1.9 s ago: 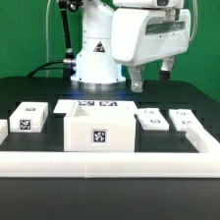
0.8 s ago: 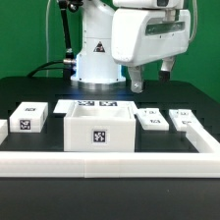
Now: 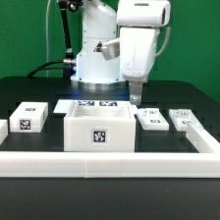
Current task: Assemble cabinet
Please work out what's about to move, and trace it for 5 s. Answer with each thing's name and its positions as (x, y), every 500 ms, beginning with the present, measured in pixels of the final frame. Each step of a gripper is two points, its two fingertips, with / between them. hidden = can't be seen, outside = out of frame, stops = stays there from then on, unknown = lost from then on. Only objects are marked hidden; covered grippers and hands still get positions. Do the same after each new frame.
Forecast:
white open cabinet body: (100, 125) (100, 125) (100, 125) (100, 125) (100, 125) (100, 125) (100, 125) (98, 124) (95, 123) (103, 125) (115, 129)
gripper: (135, 102)/(142, 92) (124, 105)/(127, 94) (120, 101)/(122, 91) (114, 104)/(118, 92) (110, 108)/(114, 97) (109, 119)/(113, 108) (112, 118)/(114, 110) (113, 115)/(113, 114) (113, 114)/(113, 114) (117, 118)/(117, 118) (125, 120)/(124, 120)

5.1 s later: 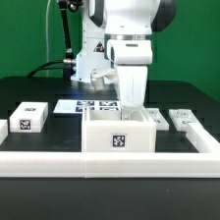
white open cabinet body: (118, 129) (137, 131) (160, 133) (167, 135) (167, 136) stops
gripper: (125, 120)/(124, 120) (144, 122)/(144, 121) (166, 125)/(165, 124) (171, 126)/(171, 125) (172, 127)/(171, 125) (174, 132)/(169, 121) (175, 131)/(168, 118) (173, 109)/(168, 99) (173, 106)/(169, 98) (171, 108)/(168, 99) (175, 109)/(174, 100)

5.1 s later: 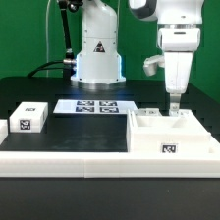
white cabinet door: (185, 120) (185, 120) (185, 120) (186, 120) (184, 117) (182, 115) (174, 106) (171, 105) stops
gripper: (176, 110)/(175, 100) (182, 118)/(180, 107) (182, 121)/(180, 110) (180, 118)/(179, 115) (180, 117)/(180, 116) (177, 113)/(177, 112) (165, 100)/(165, 99) stops

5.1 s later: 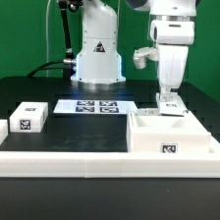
white cabinet door: (172, 104) (171, 104) (170, 104) (171, 104) (171, 106) (173, 107) (173, 109) (174, 110) (175, 114) (175, 115) (176, 119)
gripper: (164, 100)/(164, 99) (163, 100)/(163, 99) (163, 100)/(163, 99) (164, 100)/(163, 99) (166, 102)/(165, 101) (165, 102)/(165, 102) (166, 105)/(166, 104) (166, 106)/(166, 105) (167, 110)/(167, 109) (167, 110)/(167, 109) (168, 115)/(168, 114)

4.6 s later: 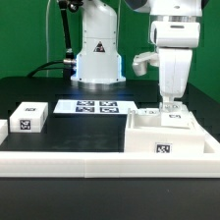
white cabinet door: (175, 115) (177, 120) (176, 123) stops
gripper: (167, 110)/(167, 109) (168, 116)/(168, 115) (166, 119)/(166, 118) (167, 120)/(166, 117) (167, 124)/(165, 114) (166, 119)/(163, 108) (159, 102)/(160, 93) (160, 104)/(159, 95) (161, 106)/(159, 96) (159, 104)/(152, 95) (159, 104)/(150, 94)

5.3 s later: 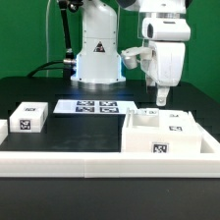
white cabinet door: (153, 119) (153, 119) (153, 119) (153, 119) (152, 120) (152, 120) (149, 108) (144, 101) (143, 102) (145, 104) (144, 105)
gripper: (160, 104)/(151, 95) (159, 113)/(151, 103) (156, 119)/(150, 108) (155, 117)/(151, 111) (152, 115)/(152, 114) (152, 114)/(152, 113) (150, 101)/(150, 101) (142, 95)/(142, 95) (142, 96)/(142, 95) (144, 99)/(144, 98) (140, 100)/(140, 99)

